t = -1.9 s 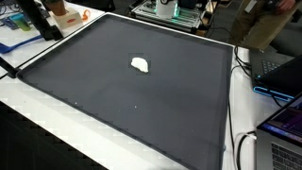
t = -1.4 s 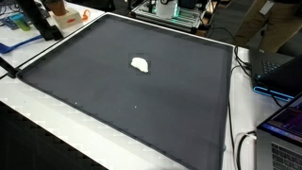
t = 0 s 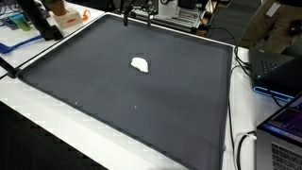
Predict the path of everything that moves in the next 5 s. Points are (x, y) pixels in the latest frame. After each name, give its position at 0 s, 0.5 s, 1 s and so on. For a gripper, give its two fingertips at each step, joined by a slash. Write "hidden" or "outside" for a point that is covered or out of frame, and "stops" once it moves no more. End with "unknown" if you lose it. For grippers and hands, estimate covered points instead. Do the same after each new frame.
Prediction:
gripper: (127, 26)/(149, 27) (128, 34)/(149, 35) (126, 35)/(147, 34) (133, 45)/(153, 42) (135, 49)/(155, 48) (134, 51)/(154, 50) (134, 52)/(155, 51) (140, 50)/(159, 50) (130, 42)/(152, 45) (136, 44)/(156, 48) (144, 48)/(163, 51)

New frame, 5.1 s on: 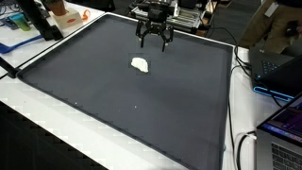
gripper: (143, 48)/(163, 51) (144, 45)/(163, 50) (133, 38)/(152, 45) (130, 41)/(149, 47) (130, 41)/(149, 48) (129, 40)/(148, 47) (124, 40)/(142, 49) (124, 45)/(140, 55) (128, 51)/(144, 59) (128, 51)/(144, 60) (131, 54)/(144, 63)

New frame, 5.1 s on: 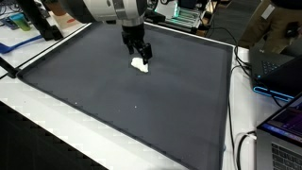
gripper: (132, 54)/(145, 63) (141, 52)/(159, 55) (145, 36)/(167, 33) (144, 36)/(167, 33) (145, 29)/(168, 23) (158, 32)/(177, 22) (155, 33)/(174, 26) (150, 37)/(169, 32) (132, 39)/(152, 37) (127, 40)/(148, 38) (133, 43)/(153, 40)

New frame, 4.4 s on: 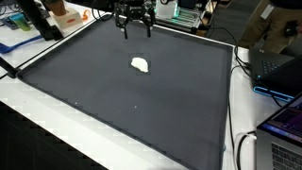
gripper: (127, 40)/(148, 38) (131, 42)/(151, 40) (140, 48)/(159, 43) (134, 52)/(153, 48) (139, 55)/(157, 51) (130, 53)/(150, 51) (130, 51)/(151, 51) (136, 52)/(158, 53) (140, 52)/(162, 52) (145, 48)/(166, 47) (148, 38)/(169, 36)

